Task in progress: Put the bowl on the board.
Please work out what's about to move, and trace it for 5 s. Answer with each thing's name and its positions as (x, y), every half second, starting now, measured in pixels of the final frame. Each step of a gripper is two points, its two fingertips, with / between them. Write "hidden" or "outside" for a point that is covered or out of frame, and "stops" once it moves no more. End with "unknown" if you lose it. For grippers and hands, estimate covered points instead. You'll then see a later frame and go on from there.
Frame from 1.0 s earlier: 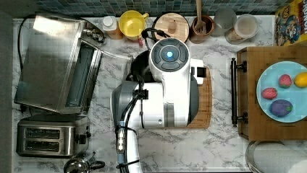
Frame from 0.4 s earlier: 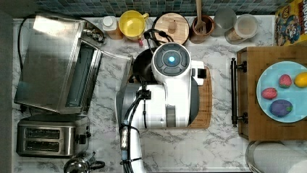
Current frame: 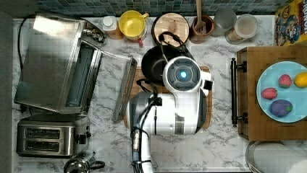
black bowl: (162, 65) (180, 84) (191, 94) stops
gripper: (185, 84)/(182, 80) (195, 107)/(194, 102) (203, 117)/(203, 113) (204, 115)/(204, 111) (205, 114)/(206, 108) (209, 114)/(210, 101) (212, 111)/(213, 98) (207, 110)/(208, 98) (207, 110)/(208, 97) stops

